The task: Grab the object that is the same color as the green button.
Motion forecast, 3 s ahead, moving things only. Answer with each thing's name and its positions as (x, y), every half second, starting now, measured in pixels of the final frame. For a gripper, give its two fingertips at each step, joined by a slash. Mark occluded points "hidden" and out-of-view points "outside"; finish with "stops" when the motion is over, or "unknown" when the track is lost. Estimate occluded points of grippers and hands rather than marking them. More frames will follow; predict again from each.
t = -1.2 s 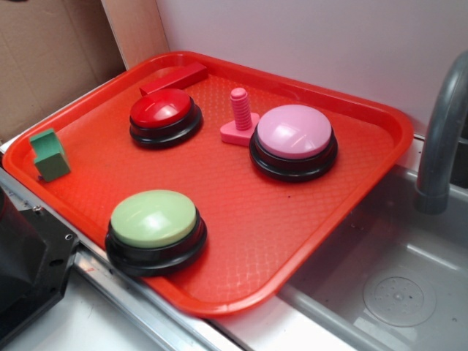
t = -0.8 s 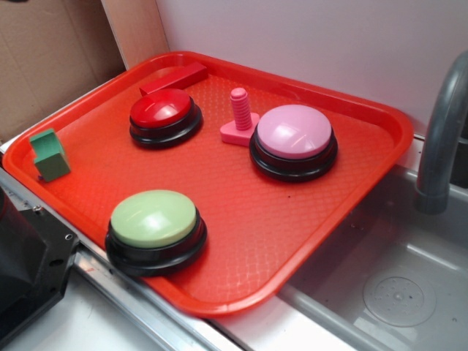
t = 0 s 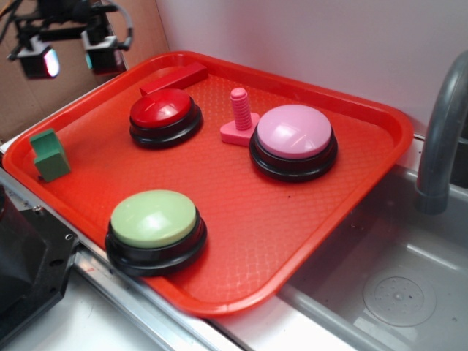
green wooden block: (50, 155) (50, 155) (50, 155) (53, 155) (55, 149) (51, 129) (42, 100)
robot's right gripper: (48, 84)/(101, 80) (13, 125)/(62, 109) (22, 150)/(70, 135) (41, 161)/(89, 152) (53, 159)/(89, 153) (59, 133)/(91, 129) (56, 92)/(87, 90)

